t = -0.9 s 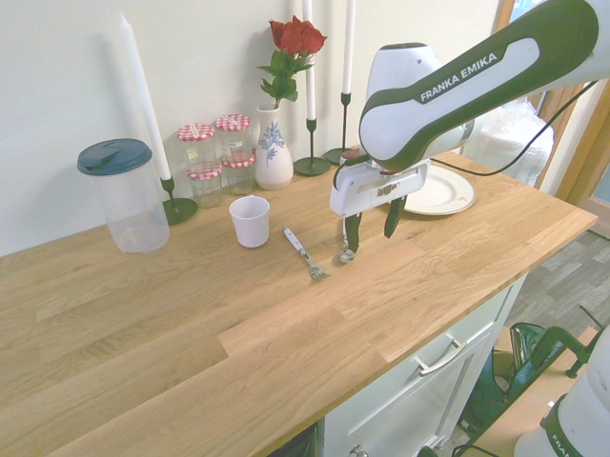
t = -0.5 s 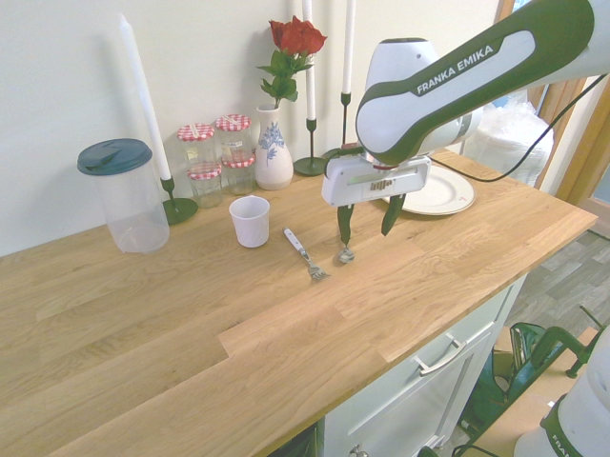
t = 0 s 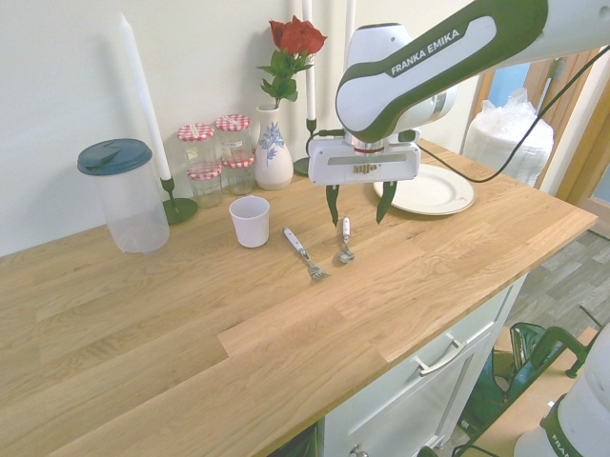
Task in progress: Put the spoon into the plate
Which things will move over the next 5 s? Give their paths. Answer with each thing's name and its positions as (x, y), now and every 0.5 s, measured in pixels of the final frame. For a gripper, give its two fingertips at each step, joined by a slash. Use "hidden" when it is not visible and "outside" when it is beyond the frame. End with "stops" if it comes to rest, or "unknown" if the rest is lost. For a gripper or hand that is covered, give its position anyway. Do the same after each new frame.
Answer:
white-handled spoon: (346, 241) (346, 241) (346, 241) (346, 241) (346, 241) (338, 242) (334, 242) (340, 222) (388, 203) (426, 189) (423, 188)
robot gripper: (336, 227)/(377, 224) (336, 227)/(377, 226) (331, 231)/(371, 231) (329, 233)/(366, 234) (330, 233)/(356, 234) (331, 236)/(341, 236) (329, 237)/(337, 237) (336, 215)/(343, 215) (382, 190)/(389, 191) (418, 176)/(425, 177) (416, 177)/(423, 178)

